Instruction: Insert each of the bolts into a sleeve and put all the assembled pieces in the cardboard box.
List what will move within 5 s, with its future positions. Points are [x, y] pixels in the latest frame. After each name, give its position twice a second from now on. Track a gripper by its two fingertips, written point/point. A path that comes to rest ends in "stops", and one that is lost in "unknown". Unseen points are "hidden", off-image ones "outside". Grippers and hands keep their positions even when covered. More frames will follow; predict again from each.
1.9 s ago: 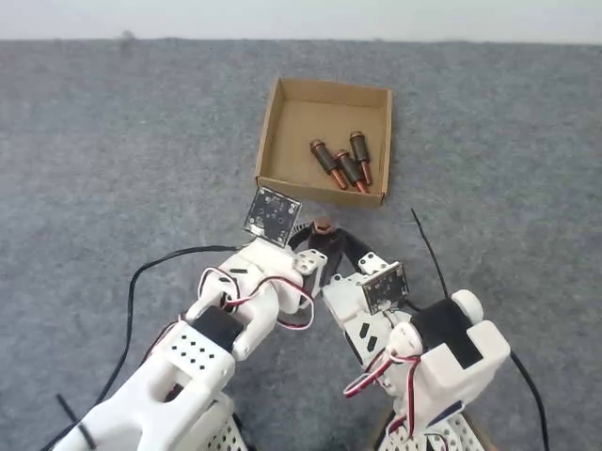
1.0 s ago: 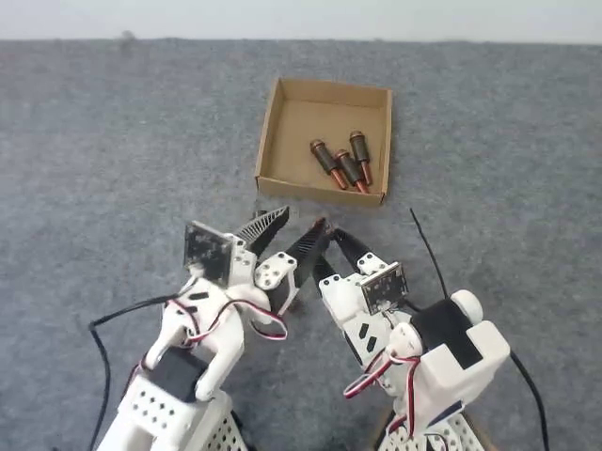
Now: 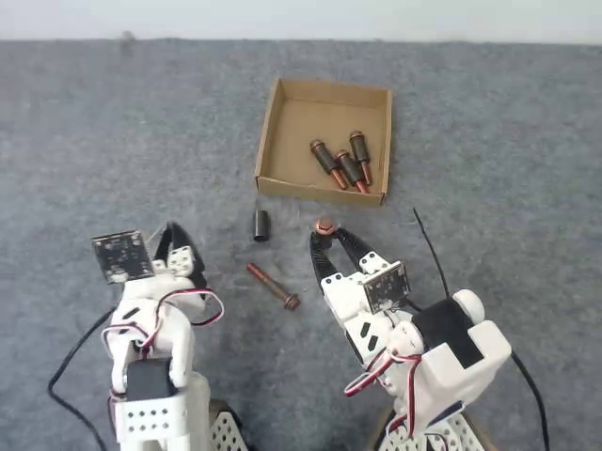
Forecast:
copper bolt: [325, 233] [347, 225] [352, 199] [357, 173] [362, 156] [369, 151] [373, 150] [372, 155] stops
black sleeve: [324, 239] [346, 230] [351, 202] [356, 175] [362, 154] [369, 145] [372, 143] [371, 150] [370, 156] stops
left gripper: [168, 223]/[174, 223] [162, 261]/[168, 261] [156, 263]/[163, 263] [151, 264]/[157, 264] [145, 266]/[152, 266] [139, 268]/[146, 268] stops
right gripper: [313, 234]/[336, 228] [335, 225]/[359, 221] [340, 200]/[363, 196] [344, 175]/[367, 171] [350, 157]/[372, 153] [358, 149]/[379, 145] [362, 149]/[384, 146] [360, 161]/[383, 157] [345, 179]/[371, 173] [287, 216]/[318, 203] [263, 233]/[295, 218]

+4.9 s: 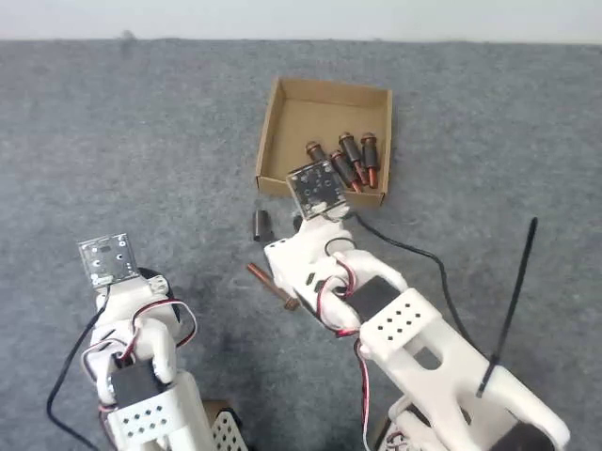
black sleeve: [262, 225] [262, 225] hidden hidden hidden hidden [377, 242] [420, 274] [444, 301] [444, 301] hidden
right gripper: [264, 232]/[297, 217] [257, 236]/[284, 221] [251, 233]/[278, 221] [252, 229]/[272, 222] [285, 230]/[304, 225] [327, 231]/[346, 228] [368, 240]/[388, 237] [411, 268]/[431, 268] [435, 292]/[456, 294] [433, 291]/[458, 293] [432, 287]/[459, 289]

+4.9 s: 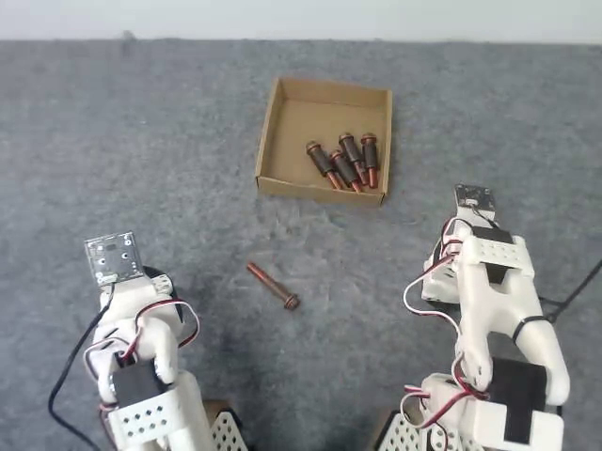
left gripper: [141, 268]/[148, 267] [141, 268]/[148, 267] [149, 268]/[156, 268] [162, 270]/[169, 270] [183, 272]/[191, 274] [205, 275]/[213, 277] [233, 282]/[244, 286] [263, 290]/[277, 297] [276, 274]/[298, 284] [279, 264]/[299, 282] [282, 271]/[287, 301]

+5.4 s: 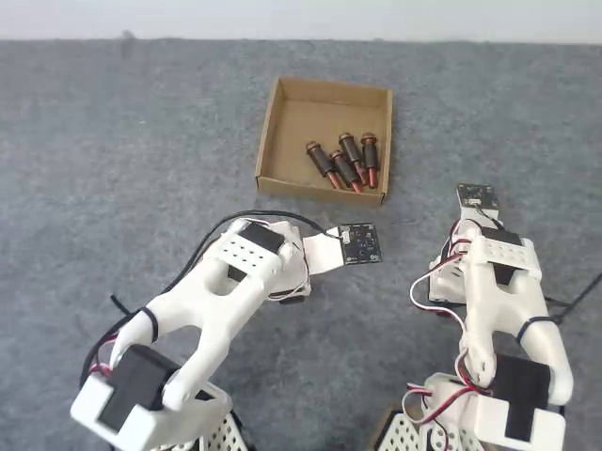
copper bolt: hidden hidden hidden hidden hidden [243, 257] [243, 257] [243, 257] [240, 257] [195, 244] [179, 241]
left gripper: [283, 271]/[289, 300] [285, 274]/[289, 292] [285, 278]/[290, 288] [267, 271]/[278, 276] [243, 256]/[255, 258] [237, 245]/[249, 245] [236, 241]/[251, 241] [233, 238]/[256, 238] [234, 237]/[249, 238] [186, 226]/[198, 224] [168, 224]/[180, 222]
right gripper: [439, 288]/[459, 291] [439, 288]/[459, 291] [439, 288]/[459, 291] [439, 288]/[459, 291] [439, 288]/[459, 291] [439, 288]/[459, 291] [439, 288]/[459, 291] [439, 288]/[459, 291] [439, 288]/[459, 291] [440, 284]/[460, 287] [455, 219]/[476, 221]

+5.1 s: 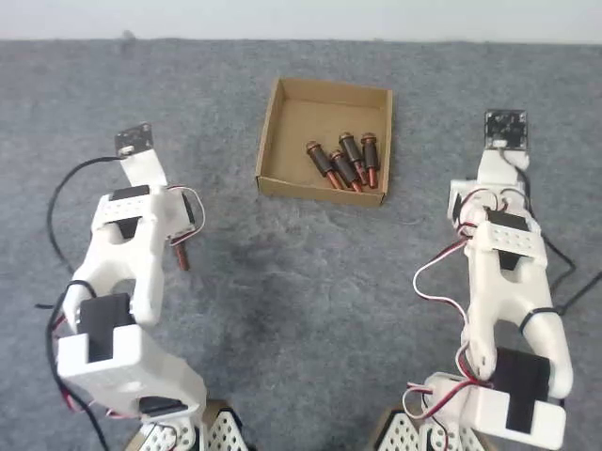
copper bolt: [178, 241] [177, 241] [177, 241] [177, 241] [177, 241] [177, 241] [182, 240] [195, 218] [231, 159] [274, 153] [300, 171]
black sleeve: hidden [453, 158] [395, 175] [337, 191] [322, 215] [313, 215] [310, 222] [309, 229] [309, 229] [309, 229] hidden
left gripper: [167, 225]/[179, 222] [167, 225]/[179, 222] [167, 225]/[179, 222] [167, 225]/[179, 222] [167, 225]/[179, 222] [167, 225]/[179, 222] [172, 222]/[185, 220] [187, 201]/[199, 199] [225, 146]/[237, 147] [268, 141]/[280, 143] [294, 161]/[306, 163]
right gripper: [459, 203]/[480, 205] [442, 159]/[465, 158] [384, 176]/[408, 172] [327, 193]/[351, 186] [311, 215]/[334, 208] [301, 215]/[327, 207] [299, 223]/[323, 215] [298, 230]/[322, 222] stops

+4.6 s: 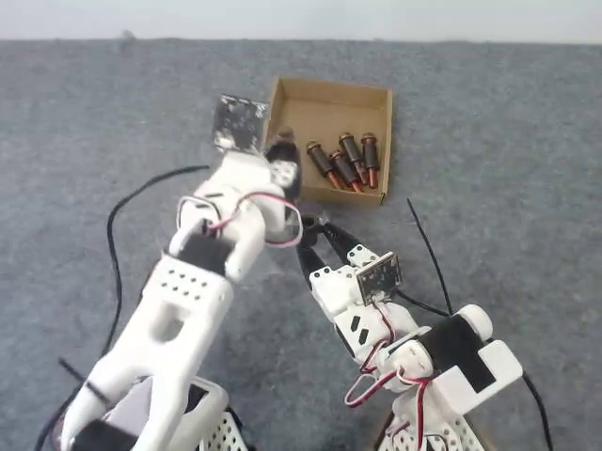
copper bolt: [283, 155] [305, 175] [303, 187] [306, 188] [303, 181] [300, 182] [298, 186] [301, 190] [304, 193] [305, 199] [307, 216]
left gripper: [277, 142]/[289, 145] [298, 165]/[310, 168] [295, 179]/[308, 182] [299, 180]/[311, 183] [296, 171]/[309, 174] [292, 171]/[305, 174] [291, 176]/[304, 179] [294, 180]/[307, 183] [297, 184]/[309, 187] [298, 191]/[310, 194] [300, 210]/[312, 212]

